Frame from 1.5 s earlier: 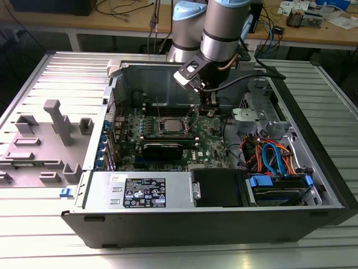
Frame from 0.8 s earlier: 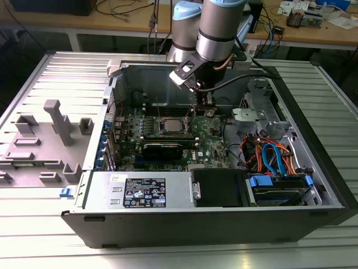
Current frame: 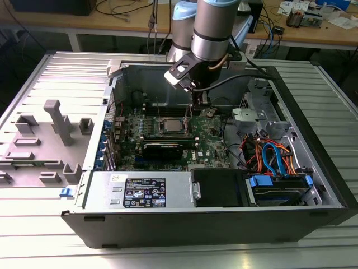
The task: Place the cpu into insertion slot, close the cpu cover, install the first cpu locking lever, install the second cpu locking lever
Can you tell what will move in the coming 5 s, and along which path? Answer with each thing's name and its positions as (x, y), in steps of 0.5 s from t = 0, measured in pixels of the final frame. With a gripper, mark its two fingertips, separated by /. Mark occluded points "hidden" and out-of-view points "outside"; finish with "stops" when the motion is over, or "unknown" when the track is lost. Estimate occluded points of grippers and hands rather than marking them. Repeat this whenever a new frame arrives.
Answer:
metal CPU cover: (187, 116) (184, 118) (180, 121) (177, 123) (174, 125) stops
metal CPU locking lever: (190, 121) (189, 121) (189, 121) (188, 121) (187, 121) (187, 120) (186, 120) (185, 120) stops
gripper: (196, 114)/(196, 114) (193, 114)/(193, 114) (192, 114)/(192, 114) (191, 114)/(191, 114) (190, 114)/(190, 114) (189, 114)/(189, 114) (189, 114)/(189, 114) (187, 114)/(187, 114) (185, 114)/(185, 114) (183, 114)/(183, 114) (181, 115)/(181, 114)

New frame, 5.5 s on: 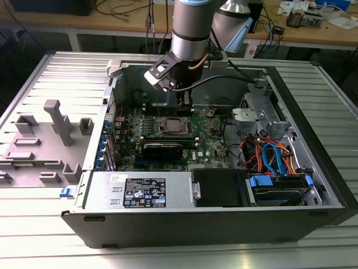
metal CPU locking lever: (182, 121) (181, 121) (180, 122) (179, 123) (178, 125) (177, 127) (175, 129) stops
gripper: (180, 115)/(180, 114) (180, 115)/(180, 114) (177, 115)/(177, 115) (176, 117)/(176, 117) (172, 119)/(172, 119) (167, 122)/(167, 122) (165, 125)/(165, 124) (165, 126)/(165, 125) (165, 126)/(165, 125) (165, 125)/(165, 124) (169, 125)/(169, 125)

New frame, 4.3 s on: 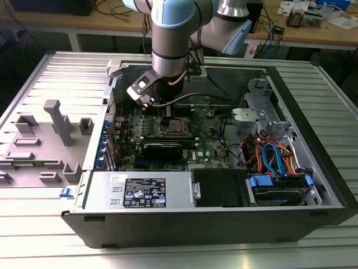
gripper: (165, 125)/(165, 125) (167, 125)/(167, 125) (172, 125)/(172, 125) (173, 125)/(173, 125) (173, 125)/(173, 125) (173, 125)/(173, 125) (173, 124)/(173, 124) stops

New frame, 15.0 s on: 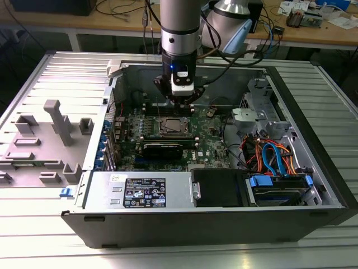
gripper: (178, 113)/(178, 113) (178, 112)/(177, 112) (177, 112)/(177, 112) (176, 112)/(176, 112) (176, 112)/(176, 112) (176, 112)/(176, 112) (175, 112)/(174, 112) (173, 112)/(173, 112) (171, 112)/(171, 112) (166, 112)/(166, 112) (164, 112)/(164, 112)

